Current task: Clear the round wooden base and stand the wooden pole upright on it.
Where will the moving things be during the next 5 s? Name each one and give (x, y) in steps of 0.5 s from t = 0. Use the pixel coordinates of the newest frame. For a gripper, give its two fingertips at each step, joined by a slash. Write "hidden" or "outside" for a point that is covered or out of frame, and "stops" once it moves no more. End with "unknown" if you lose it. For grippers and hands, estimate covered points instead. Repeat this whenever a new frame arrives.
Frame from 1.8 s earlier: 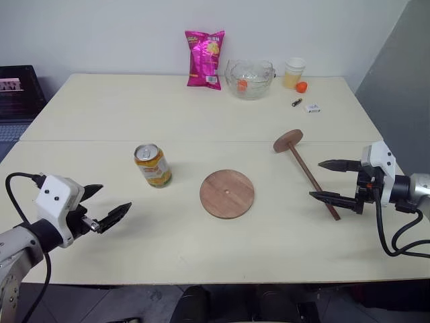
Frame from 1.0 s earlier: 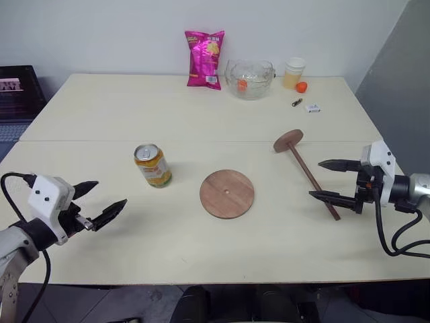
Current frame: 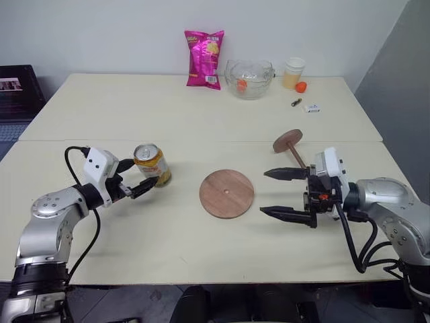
orange drink can: (153, 166) (154, 165) (155, 164) (116, 155) (70, 161) (56, 169) stops
left gripper: (159, 178)/(137, 160) (163, 174)/(141, 158) (168, 170)/(145, 157) (131, 158)/(106, 150) (88, 159)/(59, 156) (74, 165)/(44, 163) (74, 176)/(39, 175) (74, 195)/(32, 194) (160, 206)/(139, 181) (204, 207)/(194, 171) (221, 216)/(215, 176)
right gripper: (259, 209)/(263, 174) (256, 208)/(260, 172) (253, 207)/(257, 171) (249, 206)/(253, 170) (247, 204)/(250, 168) (246, 204)/(249, 167) (247, 203)/(251, 166) (249, 201)/(253, 164) (267, 192)/(275, 159) (285, 180)/(302, 159) (296, 178)/(312, 165)

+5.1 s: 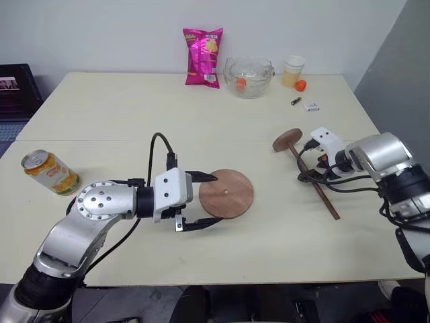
wooden pole with round top: (300, 161) (300, 161) (276, 129) (251, 97) (232, 113) (225, 126) (218, 138) (218, 141) (221, 141) (221, 141) (218, 143)
left gripper: (224, 218)/(218, 178) (224, 223)/(218, 184) (208, 219)/(199, 183) (191, 216)/(180, 183) (190, 216)/(179, 183) (192, 218)/(182, 185) stops
right gripper: (298, 178)/(313, 166) (301, 177)/(308, 168) (268, 157)/(274, 149) (235, 137)/(240, 129) (218, 149)/(222, 142) (215, 157)/(218, 150) (212, 165)/(214, 158) (212, 168)/(215, 160) stops

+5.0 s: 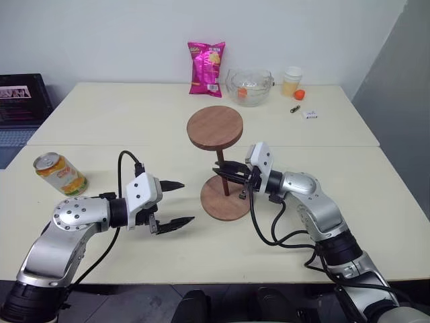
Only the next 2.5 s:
wooden pole with round top: (218, 143) (220, 143) (228, 147) (226, 138) (227, 138) (229, 137)
left gripper: (195, 217)/(185, 186) (195, 217)/(185, 185) (195, 216)/(185, 185) (196, 213)/(186, 182) (198, 209)/(187, 177) (177, 201)/(163, 170)
right gripper: (212, 169)/(215, 163) (215, 170)/(217, 164) (218, 172)/(220, 166) (218, 199)/(230, 175) (228, 197)/(240, 171) (276, 190)/(284, 156)

